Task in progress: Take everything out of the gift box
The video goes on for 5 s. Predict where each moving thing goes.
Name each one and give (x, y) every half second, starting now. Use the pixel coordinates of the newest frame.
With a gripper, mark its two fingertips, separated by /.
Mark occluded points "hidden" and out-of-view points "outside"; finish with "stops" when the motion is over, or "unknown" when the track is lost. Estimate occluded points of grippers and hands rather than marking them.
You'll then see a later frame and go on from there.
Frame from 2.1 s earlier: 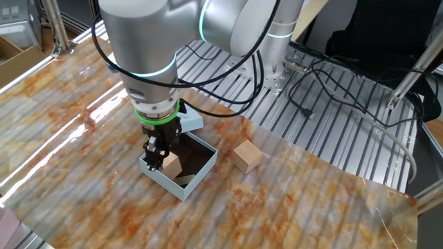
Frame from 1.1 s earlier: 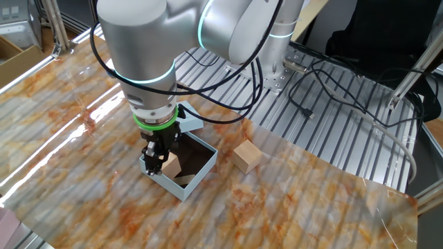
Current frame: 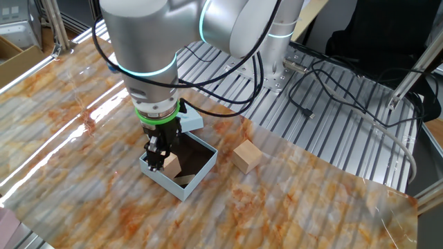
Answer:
gripper: (160, 169)/(174, 145) (164, 169)/(176, 145) (163, 170)/(175, 146) (161, 172)/(174, 148) (160, 173)/(176, 144) (161, 171)/(176, 142) (161, 169)/(177, 140) (162, 169)/(177, 141) (163, 169)/(175, 146) (163, 168)/(173, 150) (166, 160)/(170, 153)

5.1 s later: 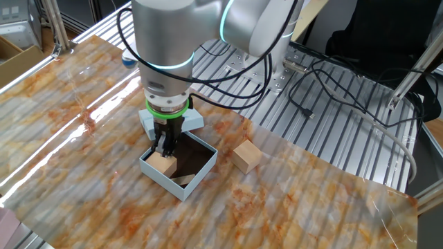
gripper: (167, 160)/(170, 153) (166, 161)/(170, 154) (166, 161)/(170, 154) (166, 161)/(170, 154) (169, 157)/(170, 156) (170, 153)/(175, 137) (168, 165)/(179, 134) (170, 169)/(179, 137) (173, 172)/(178, 139) (174, 170)/(179, 138) (174, 171)/(177, 144)

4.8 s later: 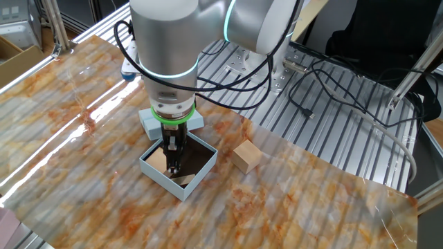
gripper: (174, 171)/(178, 139) (173, 170)/(179, 145) (168, 173)/(182, 143) (173, 172)/(182, 147) (178, 175)/(179, 148) (185, 175)/(174, 150) (187, 176)/(169, 156) (186, 177)/(164, 160) (182, 176)/(159, 159) (178, 173)/(155, 157) (174, 170)/(151, 154)

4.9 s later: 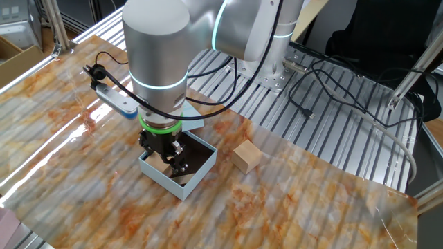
wooden block: (160, 165) (159, 163) (159, 163) (159, 162) (159, 162) (159, 162) (159, 162) (159, 160) (164, 156) (175, 152) (191, 153)
gripper: (175, 171)/(152, 156) (174, 170)/(151, 154) (176, 168)/(154, 152) (177, 165)/(154, 149) (179, 165)/(157, 149) (178, 166)/(157, 150) (176, 165)/(159, 153) (176, 162)/(159, 150) (181, 156)/(164, 144) (192, 152)/(175, 138) (211, 152)/(194, 137)

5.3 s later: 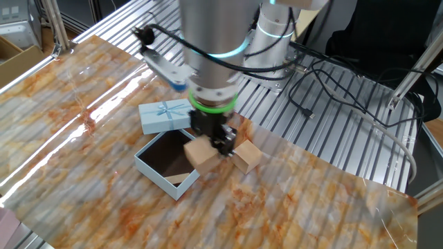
wooden block: (202, 155) (209, 162) (217, 169) (220, 172) (221, 172) (222, 172) (222, 177) (221, 183) (221, 189) (221, 191) (221, 193)
gripper: (222, 157)/(205, 142) (235, 165)/(218, 150) (237, 174)/(221, 158) (238, 179)/(222, 164) (238, 179)/(222, 163) (240, 176)/(225, 159) (240, 175)/(225, 159) (240, 184)/(226, 166) (239, 193)/(225, 176) (238, 199)/(225, 181) (238, 201)/(225, 183)

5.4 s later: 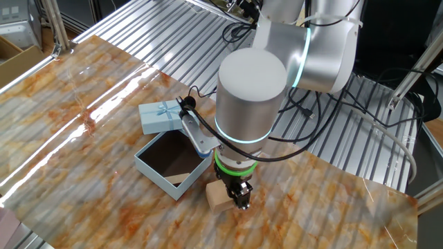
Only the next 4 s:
gripper: (238, 203)/(224, 181) (240, 203)/(221, 171) (234, 192)/(221, 163) (234, 189)/(221, 161) (234, 190)/(221, 161) (234, 190)/(221, 161) (234, 190)/(221, 161) (213, 154)/(198, 131) (198, 129)/(181, 109)

